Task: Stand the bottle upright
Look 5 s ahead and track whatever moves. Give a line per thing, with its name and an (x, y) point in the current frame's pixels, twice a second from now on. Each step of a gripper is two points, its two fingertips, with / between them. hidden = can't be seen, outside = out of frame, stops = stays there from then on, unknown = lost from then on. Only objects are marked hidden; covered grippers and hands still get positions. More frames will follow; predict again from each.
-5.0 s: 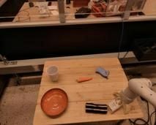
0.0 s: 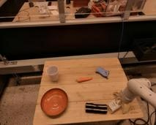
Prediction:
robot's right gripper: (122, 112)/(113, 96) (122, 112)/(113, 96) (122, 112)/(114, 96) (121, 112)/(114, 96) (121, 112)/(113, 96) (121, 112)/(113, 96) (121, 113)/(113, 96) (121, 113)/(113, 96) (122, 111)/(113, 94) (124, 109)/(113, 93) (125, 109)/(112, 94)

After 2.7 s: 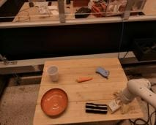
clear bottle with white label: (119, 102) (119, 102) (118, 101) (118, 100) (118, 100) (118, 100) (118, 100) (118, 100) (118, 100) (118, 100) (118, 99)
robot's right gripper: (121, 112)/(113, 96) (121, 113)/(113, 96) (121, 113)/(113, 96) (123, 110)/(113, 93) (124, 109)/(112, 94) (125, 108)/(112, 94) (126, 107)/(112, 93) (126, 107)/(112, 93) (125, 107)/(112, 93) (125, 106)/(113, 93) (121, 103)/(114, 96)

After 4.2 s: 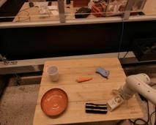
clear bottle with white label: (118, 100) (118, 100) (118, 98) (119, 97) (119, 95) (120, 94) (120, 92) (122, 95) (125, 99) (126, 101) (128, 101)
robot's right gripper: (125, 107)/(112, 93) (123, 104)/(114, 95) (120, 102)/(115, 98) (118, 99)/(117, 98) (120, 94)/(119, 93) (122, 94)/(119, 91) (121, 92)/(120, 91) (120, 93)/(119, 93) (120, 96)/(119, 96) (121, 98)/(120, 98) (123, 98)/(122, 99)

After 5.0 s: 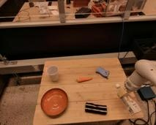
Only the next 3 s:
clear bottle with white label: (128, 101) (128, 99) (125, 96) (123, 93) (122, 91) (120, 93) (119, 94)
robot's right gripper: (123, 98)/(122, 99) (121, 97)/(120, 97) (118, 94)/(117, 95) (116, 92)/(116, 92) (117, 90)/(117, 91) (115, 93)/(115, 94) (114, 93)/(114, 94)

